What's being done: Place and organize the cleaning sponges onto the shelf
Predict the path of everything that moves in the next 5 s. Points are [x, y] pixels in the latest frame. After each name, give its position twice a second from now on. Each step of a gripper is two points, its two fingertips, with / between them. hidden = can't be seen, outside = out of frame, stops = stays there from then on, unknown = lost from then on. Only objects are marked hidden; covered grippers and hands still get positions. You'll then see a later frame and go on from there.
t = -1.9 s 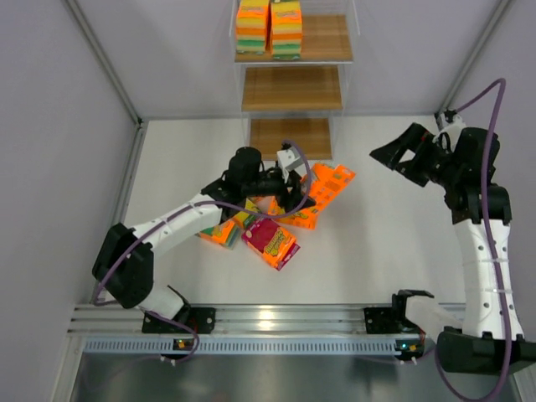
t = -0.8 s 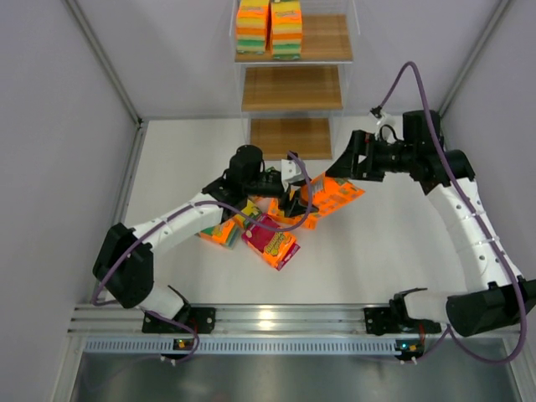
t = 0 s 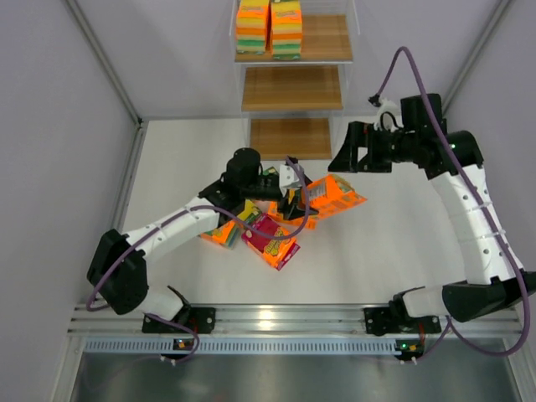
large multicolor sponge pack: [332, 195] [331, 193] [333, 194] [334, 195] [336, 190] [340, 183] [340, 182] [343, 108] [350, 13] [322, 12] [321, 20]
robot's left gripper: [319, 189]/[319, 213] [316, 186]/[318, 210] [319, 185]/[320, 209] [320, 187]/[321, 210] [321, 183]/[322, 207] [325, 176]/[326, 201] [324, 173]/[326, 200] [264, 132]/[292, 150] [234, 163]/[265, 168] [226, 173]/[257, 177] [223, 176]/[254, 180]
robot's right gripper: [330, 166]/[353, 167] [337, 169]/[360, 175] [326, 174]/[348, 178] [327, 179]/[350, 181] [335, 168]/[357, 172] [323, 181]/[343, 187] [326, 182]/[342, 186] [337, 132]/[355, 135] [347, 6]/[372, 6] [317, 8]/[344, 8] [315, 13]/[341, 12]

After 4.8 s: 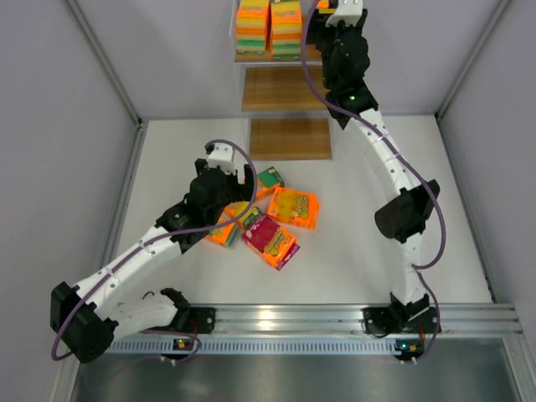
large multicolor sponge pack: [321, 18] [321, 23] [322, 28] stops
robot's left gripper: [224, 175]/[254, 179] [223, 177]/[254, 180] [226, 178]/[256, 182] [231, 180]/[260, 184] [234, 182]/[263, 186] [232, 181]/[261, 185] [227, 179]/[257, 182] [207, 185]/[232, 176] [195, 229]/[219, 215] [190, 231]/[213, 214] [189, 234]/[211, 216]
robot's right gripper: [315, 12]/[342, 11] [311, 15]/[338, 14] [305, 17]/[342, 15] [313, 3]/[352, 2] [343, 10]/[343, 10] [322, 31]/[323, 31] [311, 31]/[322, 29] [328, 84]/[359, 68] [292, 234]/[314, 223] [275, 239]/[292, 229] [274, 239]/[282, 234]

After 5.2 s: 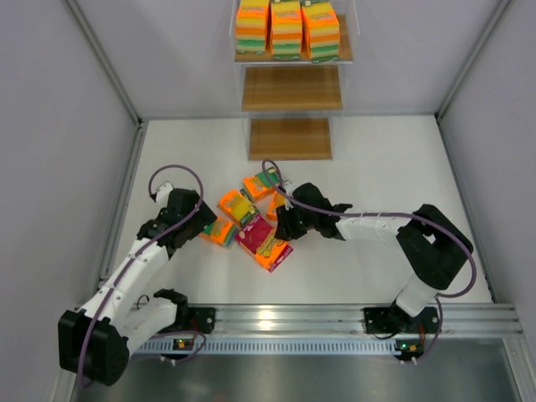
pink and orange sponge box: [264, 243] [265, 243] [265, 243] [263, 244] [261, 246] [260, 247] [260, 248] [259, 250] [262, 241] [274, 168] [283, 108]
robot's left gripper: [189, 233]/[211, 216] [189, 233]/[211, 215] [188, 233]/[210, 216] [188, 234]/[210, 217] [188, 235]/[209, 217] [187, 236]/[209, 218] [185, 236]/[208, 218] [185, 237]/[207, 220] [184, 237]/[207, 219] [183, 237]/[205, 219] [179, 236]/[202, 219]
robot's right gripper: [276, 235]/[280, 233] [277, 234]/[283, 231] [272, 225]/[279, 222] [273, 226]/[279, 223] [269, 228]/[277, 224] [263, 224]/[273, 221] [262, 224]/[269, 222] [259, 231]/[264, 228] [268, 228]/[268, 228] [303, 155]/[303, 155] [307, 100]/[307, 100]

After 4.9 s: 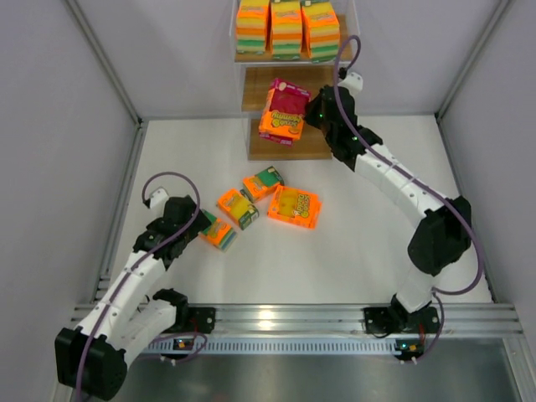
pink and orange sponge box: [285, 111] [276, 94] [273, 91] [268, 96] [267, 97] [267, 96] [269, 96] [267, 95] [262, 94] [258, 91] [257, 90]
robot's right gripper: [307, 105]/[307, 105] [298, 86]/[298, 86] [294, 77]/[294, 77] [278, 73]/[296, 82] [281, 83]/[291, 89] [282, 89]/[294, 94] [295, 107]/[295, 107] [289, 99]/[289, 99] [284, 99]/[284, 99] [276, 95]/[295, 95] [284, 106]/[302, 106]

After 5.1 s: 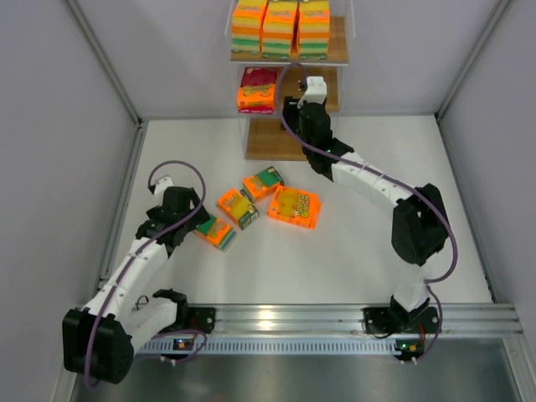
orange Scrub Daddy sponge box: [294, 207] [294, 207] [294, 207] [294, 208] [288, 221] [290, 225] [290, 225] [291, 225] [295, 222] [296, 165] [298, 113]
robot's left gripper: [176, 227]/[202, 213] [186, 223]/[211, 211] [196, 215]/[222, 208] [203, 215]/[228, 211] [203, 212]/[228, 209] [202, 213]/[227, 210] stops
robot's right gripper: [285, 111]/[302, 110] [290, 188]/[315, 178] [297, 199]/[319, 190] [294, 201]/[313, 194] [299, 212]/[307, 213] [303, 211]/[316, 212] [295, 209]/[305, 207] [297, 212]/[305, 210] [302, 212]/[307, 211] [306, 163]/[312, 164] [316, 105]/[322, 106]

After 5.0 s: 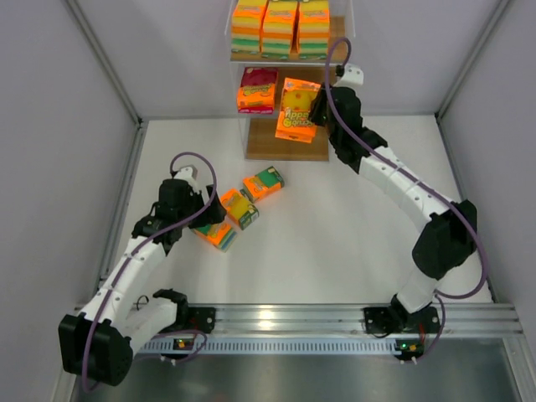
orange Scrub Daddy sponge box: [298, 110] [294, 103] [295, 99] [293, 98] [294, 103] [293, 103] [293, 103] [293, 102] [293, 98] [293, 92] [294, 87]
robot's left gripper: [200, 216]/[226, 211] [200, 216]/[226, 212] [204, 213]/[228, 209] [210, 210]/[234, 206] [232, 192]/[255, 191] [252, 188]/[276, 191] [248, 180]/[273, 183] [239, 191]/[264, 193] [229, 188]/[256, 189] stops
robot's right gripper: [314, 102]/[320, 103] [311, 94]/[317, 96] [311, 90]/[317, 92] [309, 86]/[316, 89] [303, 87]/[320, 93] [296, 82]/[316, 90] [314, 106]/[314, 106] [297, 130]/[297, 130] [293, 119]/[293, 119] [292, 108]/[292, 108] [290, 99]/[291, 99]

